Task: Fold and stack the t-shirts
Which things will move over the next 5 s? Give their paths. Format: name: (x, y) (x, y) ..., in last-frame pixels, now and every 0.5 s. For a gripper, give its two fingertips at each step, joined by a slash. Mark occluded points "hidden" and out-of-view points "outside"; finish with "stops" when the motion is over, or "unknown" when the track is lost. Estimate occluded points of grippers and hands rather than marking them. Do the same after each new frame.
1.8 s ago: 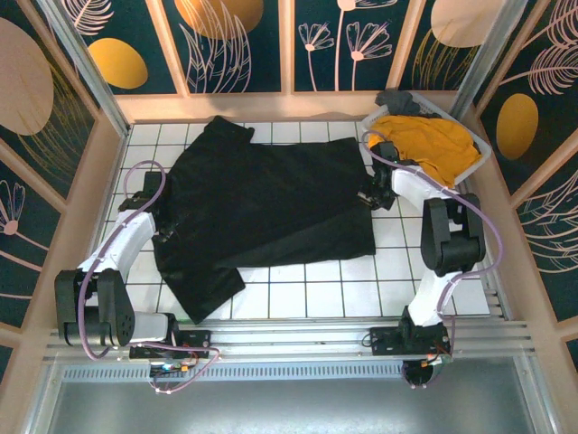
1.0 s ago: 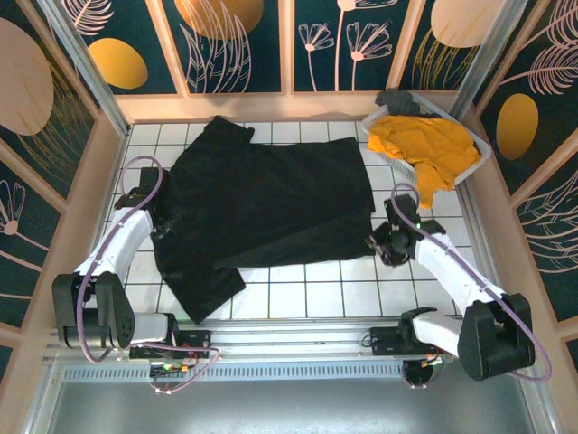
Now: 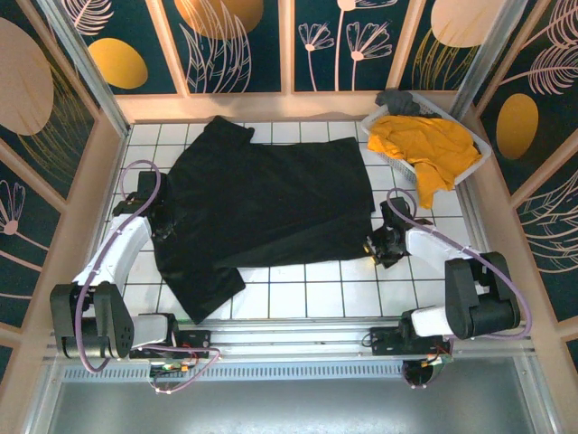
black t-shirt: (255, 209) (261, 208) (267, 208) (268, 208) (268, 208) (268, 208) (266, 198) (263, 186) (260, 174) (259, 161) (262, 161)
robot's left gripper: (152, 224)/(155, 221) (145, 233)/(154, 226) (147, 265)/(156, 258) (163, 281)/(170, 274) (164, 276)/(171, 268) (175, 277)/(178, 274) (170, 182)/(170, 182) (55, 85)/(55, 84) (94, 83)/(94, 83) (70, 60)/(70, 59) (116, 203)/(121, 189)
robot's right gripper: (386, 250)/(389, 255) (413, 222)/(413, 222) (413, 224)/(413, 225) (411, 225)/(411, 225) (410, 229)/(410, 229) (409, 231)/(409, 231) (413, 169)/(413, 169) (473, 87)/(473, 87) (436, 84)/(436, 84) (435, 46)/(435, 46) (415, 201)/(419, 207)

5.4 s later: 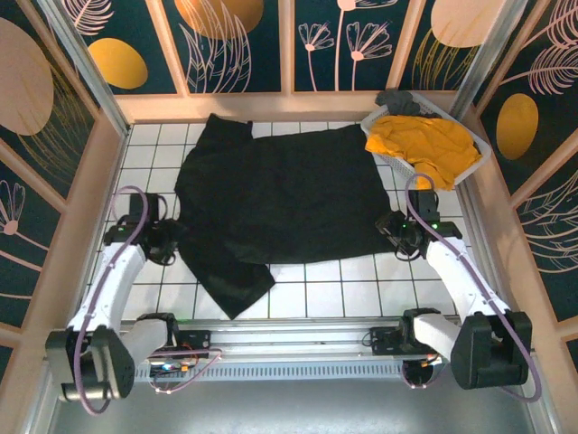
black t-shirt: (275, 204) (275, 204) (274, 206) (269, 213) (270, 206) (272, 199) (273, 191) (271, 187) stops
robot's left gripper: (152, 250)/(163, 235) (200, 292)/(218, 287) (211, 285)/(211, 285) (184, 290)/(184, 290) (182, 286)/(182, 286) (185, 274)/(185, 273) (175, 194)/(175, 194) (171, 181)/(171, 181) (171, 184)/(171, 184) (172, 188)/(172, 188) (154, 194)/(171, 184)
robot's right gripper: (401, 227)/(415, 240) (400, 222)/(414, 233) (412, 228)/(426, 240) (417, 253)/(425, 263) (408, 270)/(415, 280) (409, 268)/(409, 268) (407, 226)/(407, 226) (400, 201)/(400, 201) (394, 187)/(394, 187) (394, 182)/(394, 182) (389, 175)/(402, 184)

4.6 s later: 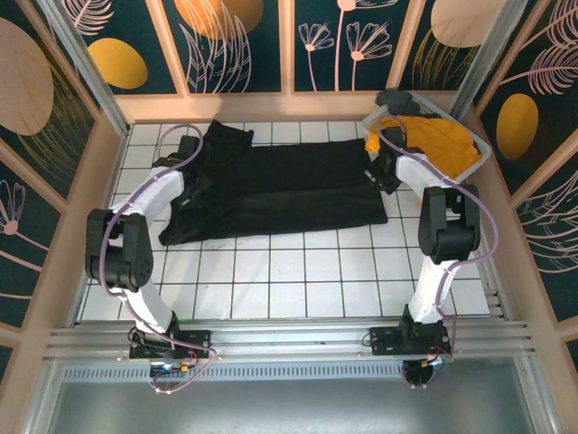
black t-shirt: (270, 184) (270, 184) (266, 187) (262, 206) (264, 213) (266, 215) stops
robot's left gripper: (172, 187)/(173, 187) (154, 201)/(168, 193) (155, 240)/(162, 233) (138, 257)/(144, 251) (128, 239)/(141, 224) (189, 250)/(199, 234) (198, 240)/(199, 237) (208, 210)/(209, 210) (213, 200)/(224, 191) (189, 140)/(200, 133) (186, 144)/(204, 137)
robot's right gripper: (394, 182)/(394, 182) (392, 179)/(404, 187) (385, 212)/(392, 216) (384, 224)/(393, 229) (360, 215)/(378, 223) (330, 207)/(347, 214) (328, 207)/(344, 214) (328, 206)/(343, 213) (332, 204)/(347, 211) (347, 165)/(362, 172) (356, 160)/(371, 167)

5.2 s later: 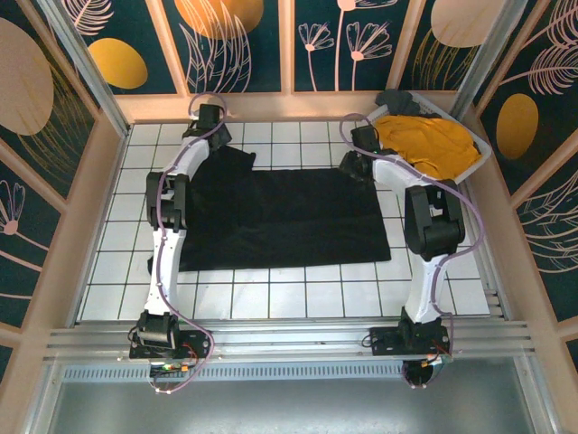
black t-shirt: (267, 217) (267, 217) (267, 217) (266, 217) (256, 216) (242, 214) (237, 212) (237, 210) (238, 208) (240, 207) (244, 205)
robot's left gripper: (190, 140)/(207, 133) (200, 144)/(200, 144) (196, 139)/(196, 139) (192, 135)/(192, 135) (192, 172)/(193, 172) (153, 190)/(153, 190) (146, 184)/(146, 184) (156, 176)/(157, 175) (159, 172)/(159, 172) (160, 169)/(160, 169) (160, 156)/(160, 156)
robot's right gripper: (364, 165)/(379, 172) (374, 165)/(389, 172) (375, 156)/(388, 162) (376, 158)/(390, 164) (369, 165)/(385, 170) (358, 173)/(375, 177) (330, 143)/(346, 147) (328, 142)/(343, 146) (329, 139)/(338, 141) (340, 142)/(340, 142) (358, 135)/(358, 136)

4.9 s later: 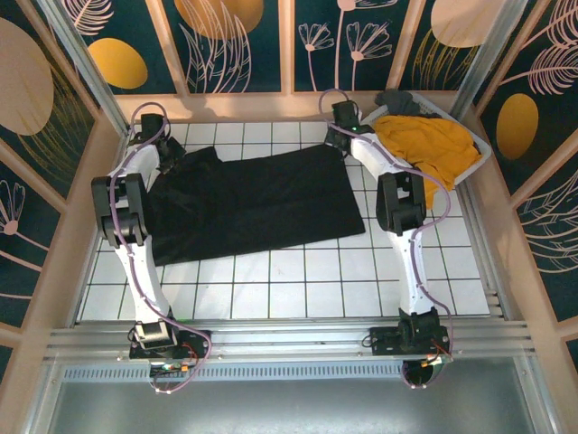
black t-shirt: (244, 205) (245, 205) (247, 215) (249, 222) (249, 225) (249, 226) (247, 228) (247, 228) (252, 228) (251, 227) (250, 217)
robot's left gripper: (161, 159)/(161, 159) (160, 151)/(160, 150) (144, 180)/(144, 180) (146, 235)/(146, 234) (143, 252)/(143, 251) (133, 253)/(134, 252) (131, 253)/(138, 242) (145, 232)/(152, 221) (132, 229)/(142, 216) (141, 221)/(141, 221) (127, 212)/(135, 205)
robot's right gripper: (356, 135)/(356, 135) (357, 143)/(357, 143) (370, 159)/(370, 159) (377, 184)/(377, 184) (378, 180)/(378, 180) (378, 193)/(380, 194) (372, 188)/(380, 191) (365, 207)/(375, 213) (355, 194)/(368, 200) (360, 198)/(373, 204) (360, 198)/(374, 202)

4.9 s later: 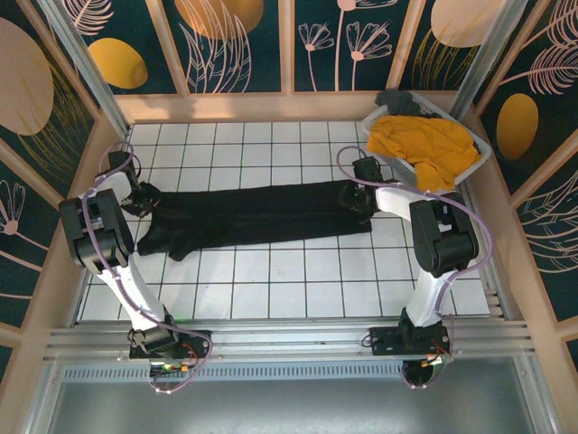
robot's left gripper: (133, 212)/(137, 209) (169, 209)/(183, 200) (188, 220)/(200, 215) (204, 226)/(205, 226) (205, 239)/(220, 233) (141, 233)/(151, 227) (149, 245)/(158, 241) (151, 236)/(151, 235) (147, 225)/(148, 225) (144, 202)/(144, 202) (134, 204)/(146, 198)
robot's right gripper: (361, 198)/(374, 203) (350, 191)/(367, 196) (346, 191)/(363, 196) stops

